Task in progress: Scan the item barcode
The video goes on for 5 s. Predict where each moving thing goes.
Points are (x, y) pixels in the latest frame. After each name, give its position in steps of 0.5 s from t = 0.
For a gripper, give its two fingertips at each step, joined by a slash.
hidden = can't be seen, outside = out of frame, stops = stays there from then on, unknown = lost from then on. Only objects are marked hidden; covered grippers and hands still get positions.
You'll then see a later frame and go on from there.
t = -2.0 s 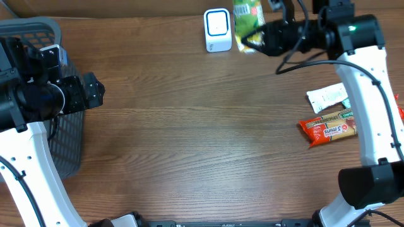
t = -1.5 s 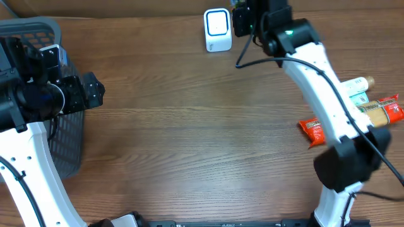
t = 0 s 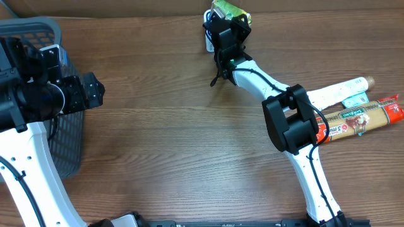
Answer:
green snack packet: (231, 13) (222, 14) (238, 29) (289, 68) (340, 106) (341, 103) (341, 103) (341, 103) (338, 103) stops
right gripper: (216, 12)/(242, 16) (213, 14)/(232, 15) (231, 28)/(245, 31) (281, 62)/(294, 71) (331, 96)/(343, 110) (323, 78)/(348, 100) (346, 103)/(369, 99) (334, 106)/(366, 109) (320, 114)/(356, 119) (312, 122)/(344, 125) (309, 124)/(341, 127)

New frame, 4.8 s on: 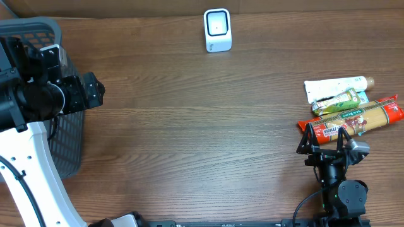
left gripper: (92, 74)/(102, 88) (92, 74)/(102, 88) (92, 74)/(102, 88) (92, 72)/(110, 83) (101, 88)/(149, 99) (120, 119)/(161, 128) (118, 128)/(158, 135) stops

